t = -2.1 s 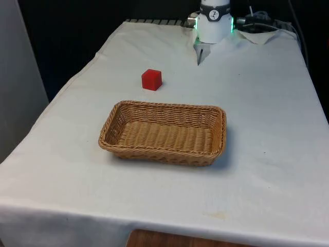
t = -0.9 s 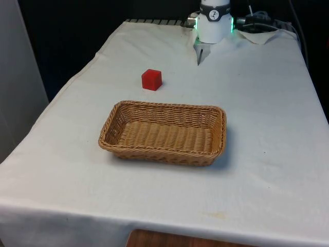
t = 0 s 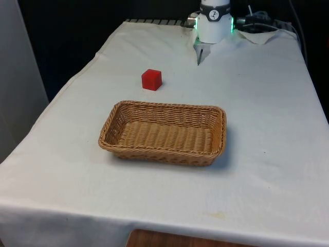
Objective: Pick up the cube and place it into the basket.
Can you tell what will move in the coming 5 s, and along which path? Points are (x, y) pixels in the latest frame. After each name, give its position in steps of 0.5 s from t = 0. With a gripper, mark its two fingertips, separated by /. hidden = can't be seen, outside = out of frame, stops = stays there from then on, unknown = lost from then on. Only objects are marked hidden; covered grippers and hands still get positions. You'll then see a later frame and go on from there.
black robot gripper: outside outside outside outside outside outside (135, 3)/(167, 6) (134, 7)/(164, 11) (136, 19)/(165, 23) (137, 31)/(165, 35) (137, 39)/(164, 45)

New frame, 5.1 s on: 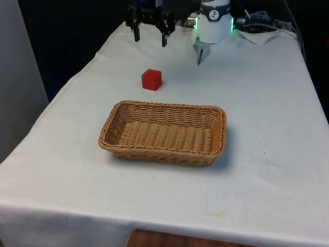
red cube: (152, 80) (152, 80) (152, 80) (152, 80) (152, 80) (152, 80) (151, 80) (149, 77) (149, 73) (149, 64) (148, 55)
black robot gripper: (137, 41)/(164, 46) (138, 50)/(164, 56) (139, 59)/(164, 65) (140, 67)/(165, 74) (140, 73)/(164, 81) (139, 76)/(163, 85) (141, 77)/(161, 86) (143, 75)/(158, 84) (143, 71)/(158, 80) (142, 63)/(159, 71) (141, 55)/(159, 62)

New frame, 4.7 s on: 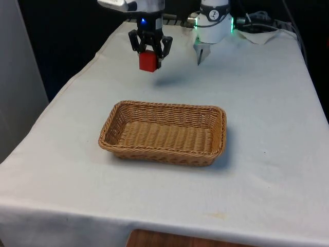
red cube: (149, 61) (148, 51) (148, 40) (147, 31) (146, 22) (147, 14) (148, 8) (154, 5) (160, 2) (169, 2) (180, 5)
black robot gripper: (142, 61)/(159, 68) (141, 51)/(159, 58) (140, 41)/(159, 47) (139, 32)/(158, 37) (138, 23)/(158, 29) (138, 15)/(158, 21) (138, 10)/(159, 14) (144, 6)/(165, 11) (151, 3)/(172, 8) (159, 3)/(181, 8) (170, 7)/(192, 11)

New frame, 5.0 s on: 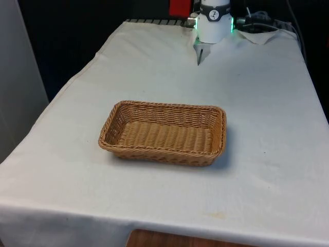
red cube: (180, 5) (182, 11) (185, 21) (188, 30) (187, 43) (182, 57) (180, 73) (178, 89) (178, 103) (178, 116) (178, 126)
black robot gripper: (170, 7)/(192, 11) (171, 15)/(194, 19) (173, 25)/(197, 29) (175, 35)/(200, 39) (174, 48)/(199, 51) (170, 63)/(195, 66) (168, 78)/(193, 81) (166, 94)/(191, 98) (166, 108)/(190, 111) (167, 120)/(190, 124) (166, 129)/(191, 133)

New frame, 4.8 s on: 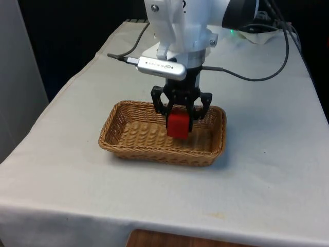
red cube: (179, 125) (178, 128) (177, 132) (176, 136) stops
black robot gripper: (167, 128)/(191, 132) (164, 130)/(193, 135) (161, 132)/(194, 138) (158, 134)/(196, 140) (157, 118)/(197, 124) (157, 101)/(198, 106) (157, 82)/(199, 86) (159, 70)/(201, 72) (162, 61)/(203, 62) (165, 52)/(206, 51) (168, 47)/(207, 45)

